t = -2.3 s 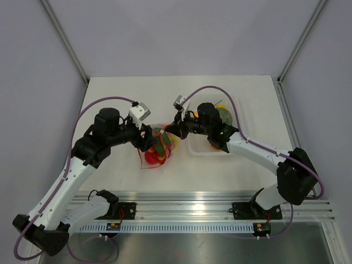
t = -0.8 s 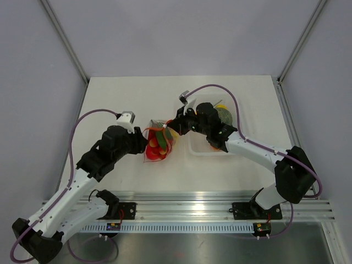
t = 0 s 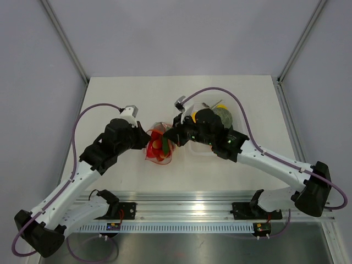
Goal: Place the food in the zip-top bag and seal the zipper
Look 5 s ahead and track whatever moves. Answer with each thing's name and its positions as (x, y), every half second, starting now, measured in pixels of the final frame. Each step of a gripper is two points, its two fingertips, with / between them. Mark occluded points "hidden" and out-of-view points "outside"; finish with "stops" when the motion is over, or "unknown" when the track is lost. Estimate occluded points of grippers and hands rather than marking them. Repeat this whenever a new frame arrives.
clear zip-top bag with orange zipper and toy food: (161, 144) (160, 143) (158, 140) (156, 140) (155, 139) (154, 138) (154, 137) (154, 137) (154, 137) (156, 137) (159, 139)
robot's left gripper: (151, 137)/(151, 137) (152, 139)/(152, 139) (156, 139)/(156, 139) (151, 132)/(151, 132) (150, 130)/(150, 130) (149, 130)/(149, 130) (150, 131)/(150, 131) (150, 130)/(150, 130) (144, 126)/(156, 127) (132, 112)/(149, 117) (156, 121)/(166, 129)
robot's right gripper: (164, 134)/(164, 134) (163, 142)/(163, 142) (165, 135)/(165, 135) (174, 124)/(176, 122) (183, 137)/(191, 127) (175, 131)/(181, 119) (172, 128)/(174, 123) (173, 125)/(173, 125) stops

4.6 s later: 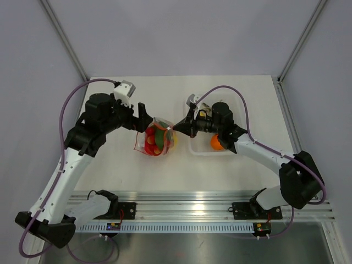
clear zip-top bag with orange zipper and toy food: (157, 137) (159, 139) (161, 140) (161, 140) (161, 140) (162, 141) (163, 143) (162, 146) (160, 149) (158, 152) (158, 152)
robot's left gripper: (135, 111)/(152, 118) (156, 121)/(166, 129) (162, 123)/(171, 133) (163, 125)/(169, 132) (167, 126)/(170, 128) (170, 128)/(170, 128) (168, 128)/(168, 128) (165, 132)/(165, 132) (162, 137)/(162, 137) (165, 144)/(165, 144) (166, 144)/(166, 144)
robot's right gripper: (173, 127)/(173, 127) (174, 125)/(174, 125) (173, 125)/(173, 125) (173, 125)/(173, 125) (172, 125)/(172, 125) (173, 124)/(173, 124) (173, 122)/(173, 122) (173, 122)/(173, 122) (173, 126)/(174, 124) (183, 137)/(188, 121) (175, 148)/(177, 132)

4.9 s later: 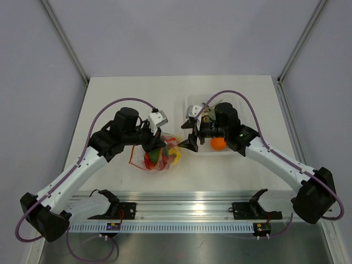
clear zip-top bag with orange zipper and toy food: (158, 152) (157, 152) (156, 151) (156, 149) (158, 149) (158, 148) (158, 147) (163, 140) stops
robot's left gripper: (166, 144)/(166, 144) (166, 145)/(166, 145) (165, 144)/(165, 144) (165, 139)/(165, 139) (163, 135)/(163, 136) (159, 133)/(159, 133) (156, 135)/(158, 137) (141, 132)/(153, 138) (142, 147)/(153, 148) (152, 154)/(161, 153) (158, 152)/(161, 152)
robot's right gripper: (178, 145)/(181, 128) (169, 145)/(170, 135) (167, 141)/(167, 141) (168, 134)/(168, 134) (170, 130)/(170, 130) (169, 127)/(169, 127) (168, 127)/(168, 127) (174, 118)/(174, 118) stops

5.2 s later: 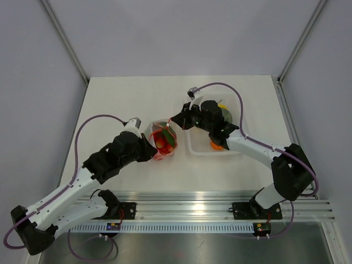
clear zip-top bag with orange zipper and toy food: (161, 139) (158, 140) (160, 142) (160, 137) (159, 137) (165, 146) stops
robot's left gripper: (157, 149)/(157, 149) (143, 131)/(143, 131) (141, 127)/(141, 127) (148, 145)/(148, 145) (145, 139)/(145, 139) (148, 145)/(148, 145) (150, 145)/(150, 145) (151, 145)/(151, 145) (149, 143)/(149, 143) (146, 139)/(146, 139) (134, 122)/(136, 122)
robot's right gripper: (173, 118)/(173, 118) (173, 113)/(173, 113) (179, 116)/(179, 116) (179, 135)/(179, 135) (178, 125)/(178, 125) (175, 130)/(182, 124) (175, 141)/(182, 133) (180, 145)/(185, 135) (180, 140)/(180, 140) (183, 143)/(183, 143) (177, 138)/(177, 138)

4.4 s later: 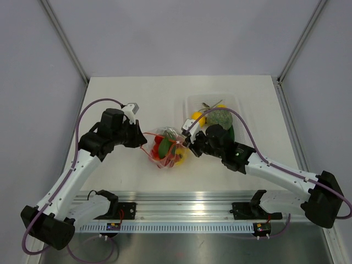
robot's left gripper: (146, 140)/(146, 140) (138, 126)/(142, 127) (162, 138)/(162, 138) (164, 143)/(164, 143) (161, 141)/(161, 141) (153, 137)/(154, 137) (160, 137)/(166, 142) (166, 131)/(171, 136) (166, 136)/(170, 139) (169, 139)/(169, 139) (169, 137)/(169, 137)
robot's right gripper: (183, 143)/(183, 143) (177, 139)/(177, 139) (175, 136)/(175, 136) (175, 136)/(175, 136) (175, 136)/(175, 136) (174, 137)/(174, 137) (173, 138)/(173, 138) (173, 137)/(173, 137) (172, 137)/(172, 137) (172, 136)/(172, 136) (174, 130)/(174, 130)

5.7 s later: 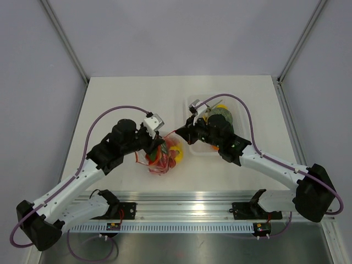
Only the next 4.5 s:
robot's left gripper: (164, 140)/(164, 140) (162, 146)/(162, 146) (162, 148)/(162, 148) (162, 148)/(163, 148) (163, 148)/(163, 148) (165, 143)/(165, 143) (164, 141)/(164, 141) (161, 143)/(161, 143) stops
robot's right gripper: (177, 130)/(177, 130) (186, 122)/(186, 122) (183, 136)/(191, 126) (170, 157)/(174, 145) (167, 147)/(167, 147) (170, 137)/(170, 137) (170, 133)/(170, 133) (168, 134)/(168, 134) (168, 131)/(168, 131) (167, 129)/(167, 129)

